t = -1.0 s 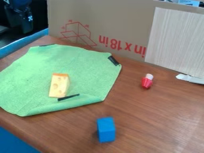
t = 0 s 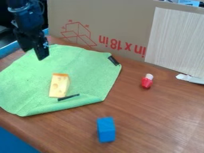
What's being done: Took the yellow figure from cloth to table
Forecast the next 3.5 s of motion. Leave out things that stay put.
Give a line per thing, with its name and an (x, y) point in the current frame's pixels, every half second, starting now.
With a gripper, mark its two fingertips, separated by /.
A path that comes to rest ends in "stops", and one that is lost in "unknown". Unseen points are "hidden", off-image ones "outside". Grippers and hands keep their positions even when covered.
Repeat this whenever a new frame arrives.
yellow cheese wedge: (60, 85) (60, 85) (60, 85) (59, 85) (62, 83) (70, 76) (99, 85) (127, 96)
black robot gripper: (26, 51)/(42, 59) (40, 64)/(58, 70) (51, 74)/(69, 79) (51, 80)/(69, 85) (55, 82)/(73, 88) (64, 75)/(83, 81) (92, 83)/(110, 90) (117, 93)/(137, 101)

